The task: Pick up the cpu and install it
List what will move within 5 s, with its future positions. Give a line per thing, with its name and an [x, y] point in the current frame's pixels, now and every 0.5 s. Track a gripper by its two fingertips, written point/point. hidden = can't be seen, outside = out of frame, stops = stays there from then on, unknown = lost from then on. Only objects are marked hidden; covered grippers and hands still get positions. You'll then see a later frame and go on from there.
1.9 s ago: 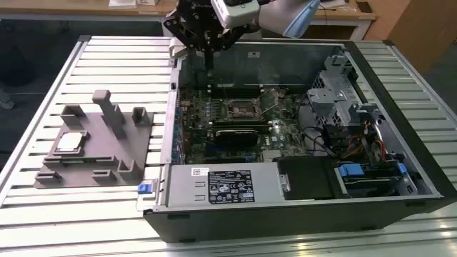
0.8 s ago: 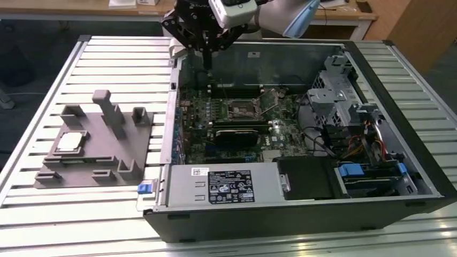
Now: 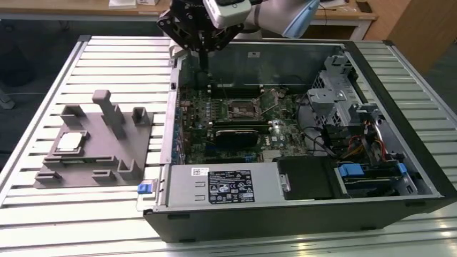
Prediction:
gripper: [206, 72]/[205, 72] [203, 72]/[203, 72] [201, 72]/[201, 72] [199, 72]/[199, 72] [197, 72]/[196, 72] [194, 72]/[194, 72] [191, 73]/[191, 73] [188, 73]/[188, 73] [186, 73]/[185, 73] [183, 73]/[183, 73] [180, 73]/[180, 73]

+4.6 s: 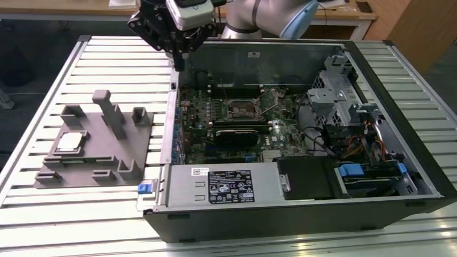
gripper: [182, 73]/[182, 73] [180, 73]/[180, 73] [177, 73]/[177, 73] [175, 73]/[174, 73] [172, 73]/[172, 73] [170, 74]/[170, 73] [168, 74]/[168, 74] [166, 74]/[166, 74] [164, 74]/[164, 74] [162, 74]/[162, 74] [160, 74]/[160, 74]

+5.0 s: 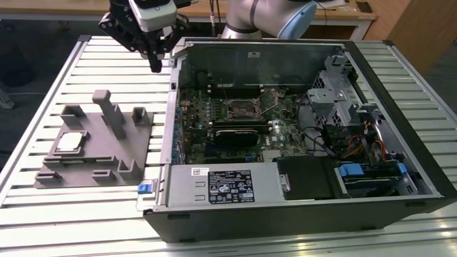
gripper: [160, 74]/[160, 74] [158, 74]/[158, 74] [156, 74]/[156, 74] [154, 74]/[154, 74] [152, 75]/[151, 75] [148, 75]/[148, 75] [144, 75]/[144, 75] [141, 75]/[141, 75] [138, 75]/[138, 75] [135, 75]/[135, 75] [133, 76]/[133, 76]

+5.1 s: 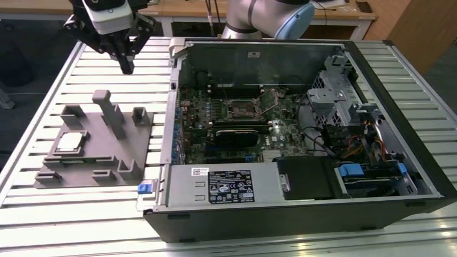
gripper: [133, 76]/[132, 76] [130, 76]/[130, 76] [127, 76]/[127, 76] [124, 76]/[124, 76] [121, 76]/[121, 76] [119, 77]/[118, 77] [116, 77]/[115, 77] [113, 77]/[112, 77] [110, 77]/[109, 77] [107, 77]/[106, 77] [104, 77]/[103, 77]

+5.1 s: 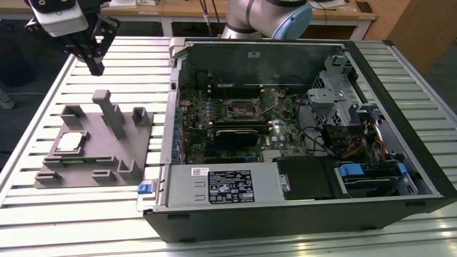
gripper: [103, 77]/[103, 77] [100, 78]/[100, 78] [97, 78]/[97, 78] [94, 78]/[94, 78] [91, 78]/[91, 78] [88, 78]/[88, 78] [85, 78]/[85, 78] [82, 79]/[82, 79] [79, 79]/[79, 79] [76, 79]/[76, 79] [73, 79]/[73, 79]

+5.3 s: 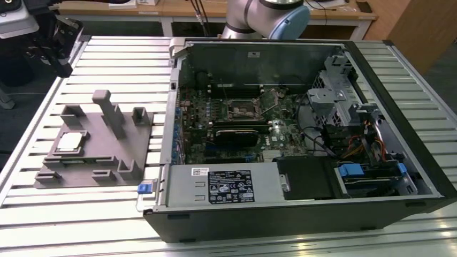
gripper: [72, 79]/[71, 79] [68, 79]/[68, 79] [65, 79]/[65, 79] [62, 80]/[62, 80] [59, 80]/[59, 80] [56, 80]/[56, 80] [53, 80]/[52, 80] [49, 80]/[49, 80] [46, 80]/[46, 80] [43, 81]/[42, 81] [40, 81]/[39, 81]

